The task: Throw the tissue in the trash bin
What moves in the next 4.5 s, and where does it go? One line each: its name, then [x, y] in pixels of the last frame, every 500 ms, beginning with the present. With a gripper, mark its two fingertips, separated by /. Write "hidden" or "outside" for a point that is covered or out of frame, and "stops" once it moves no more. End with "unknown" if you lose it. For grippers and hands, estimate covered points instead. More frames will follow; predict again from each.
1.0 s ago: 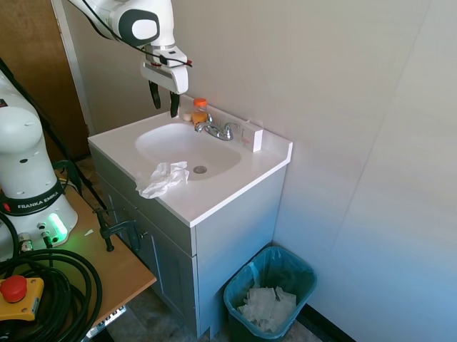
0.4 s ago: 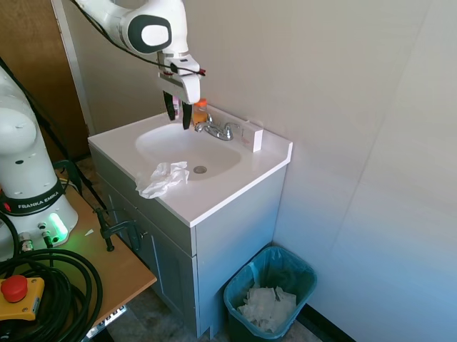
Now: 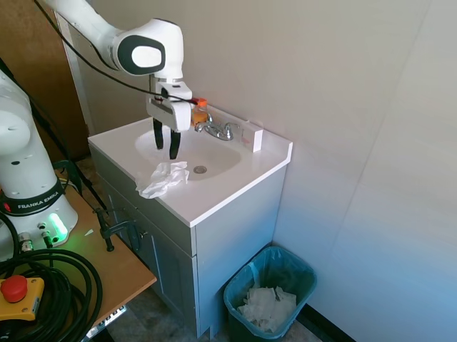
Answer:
crumpled white tissue: [162, 180] [161, 180] [161, 181] [164, 178] [181, 165] [205, 147] [250, 156] [273, 197] [275, 231] [267, 294]
robot gripper: [160, 149]/[173, 159] [161, 166]/[173, 178] [166, 171]/[178, 182] [170, 172]/[177, 180] [189, 160]/[194, 166] [216, 141]/[219, 146] [264, 152]/[265, 155] [286, 194]/[288, 198] [291, 196]/[292, 202] [288, 183]/[291, 196]

